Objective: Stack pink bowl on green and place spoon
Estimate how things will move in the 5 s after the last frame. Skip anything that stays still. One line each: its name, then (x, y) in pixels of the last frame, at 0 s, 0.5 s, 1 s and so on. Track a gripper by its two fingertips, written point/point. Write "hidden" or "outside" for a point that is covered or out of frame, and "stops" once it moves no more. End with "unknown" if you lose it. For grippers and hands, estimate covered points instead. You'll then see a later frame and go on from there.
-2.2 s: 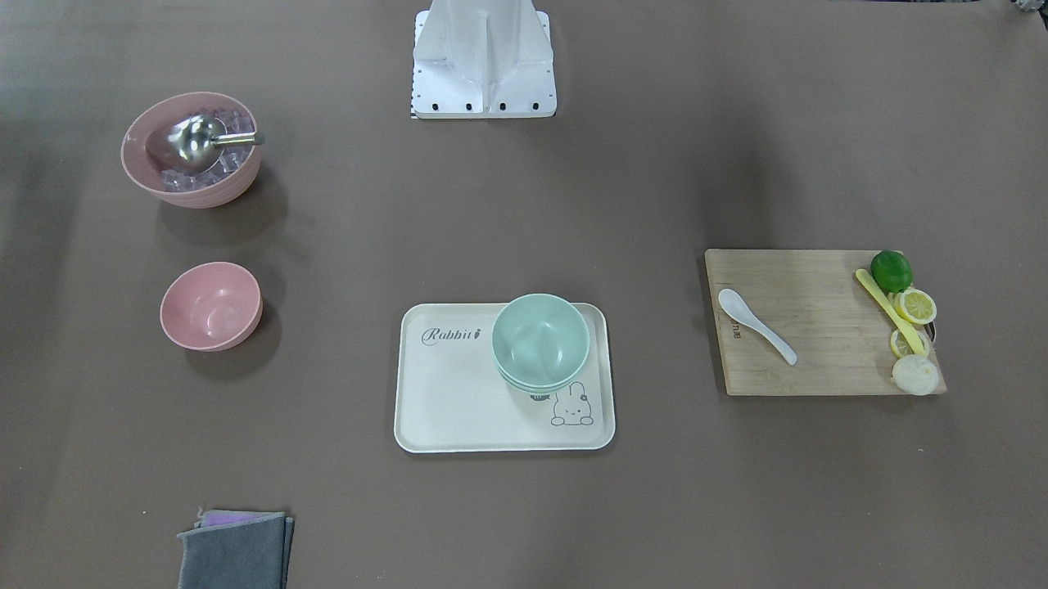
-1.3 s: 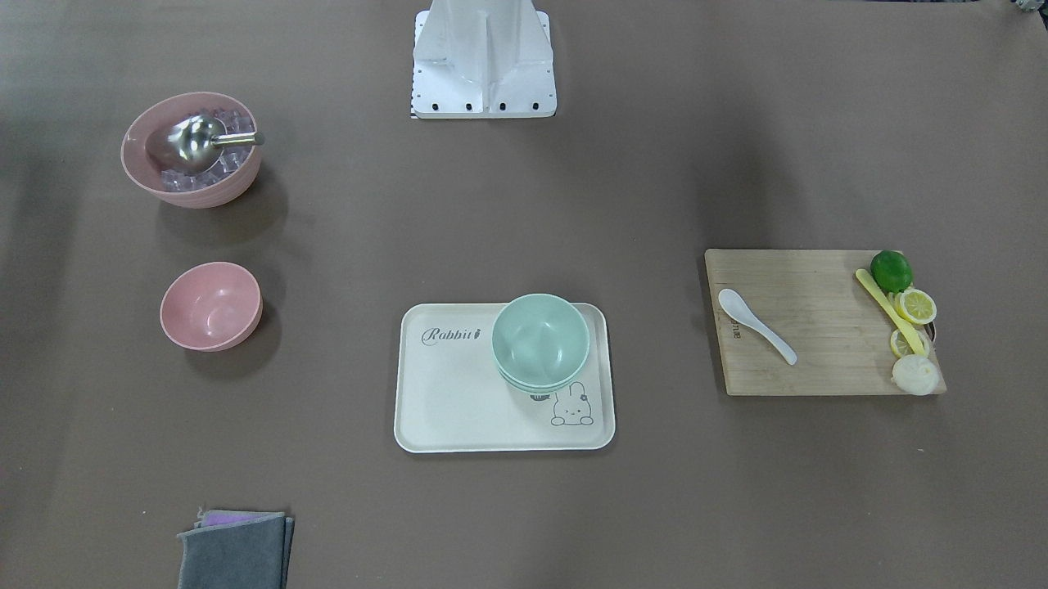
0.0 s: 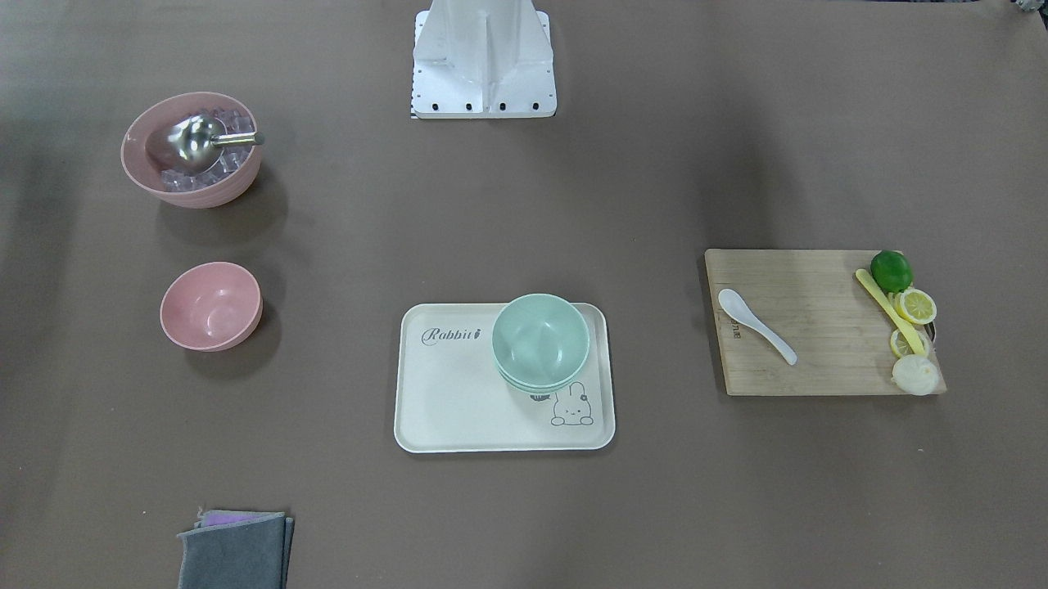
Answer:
small pink bowl: (211, 306) (211, 306) (211, 306) (213, 306) (222, 304) (247, 307) (343, 314) (464, 321) (515, 328) (543, 335) (554, 334)
robot's left gripper: outside outside outside outside outside (1035, 279)/(982, 281) (918, 310)/(870, 324) (819, 308)/(777, 331) (793, 312)/(752, 335) (788, 320)/(756, 339) (787, 322)/(758, 339)
robot's right gripper: outside outside (84, 275)/(22, 287) (196, 298)/(140, 308) (198, 313)/(173, 317) (204, 316)/(201, 316) (299, 326)/(297, 327) (424, 321)/(421, 321) (497, 326)/(494, 326) (518, 335)/(515, 335) (515, 330)/(512, 329)

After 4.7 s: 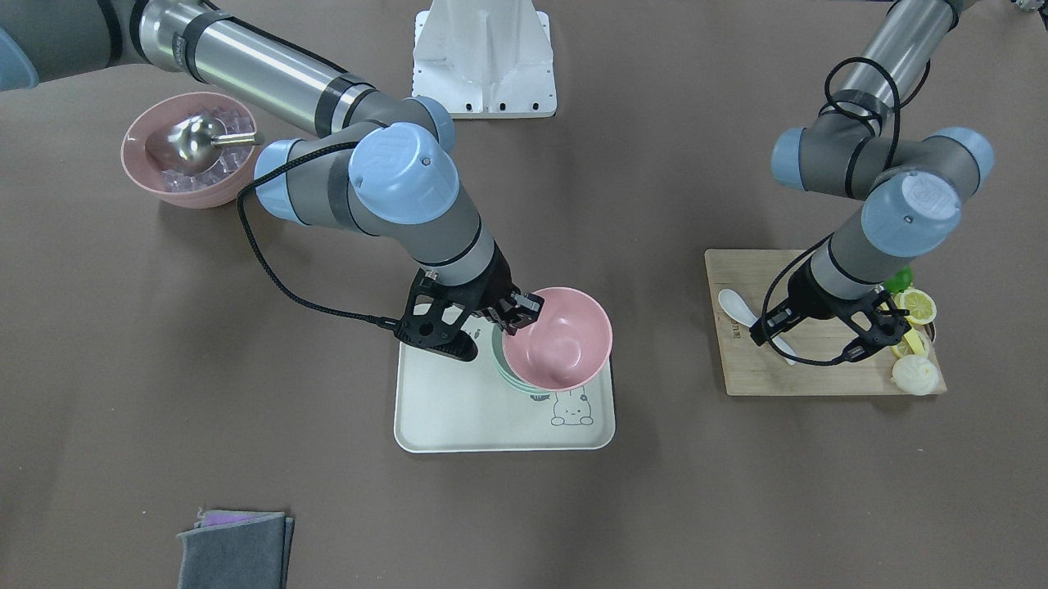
white spoon: (755, 324) (755, 324) (755, 322) (756, 319) (704, 318) (624, 319) (574, 326) (563, 341) (553, 357) stops
robot's left gripper: (788, 321)/(757, 339) (786, 323)/(759, 339) (785, 325)/(760, 340) (769, 331)/(766, 332) (737, 336)/(734, 338) (636, 344)/(633, 345) (581, 323)/(566, 327) (667, 309)/(613, 320) (861, 290)/(800, 282) (1036, 248)/(969, 236) outside/(1026, 223)
robot's right gripper: (518, 333)/(515, 332) (513, 325)/(511, 324) (518, 317)/(494, 312) (517, 315)/(457, 302) (435, 322)/(376, 309) (254, 346)/(198, 339) (179, 345)/(123, 342) (168, 345)/(112, 343) (18, 343)/outside outside outside

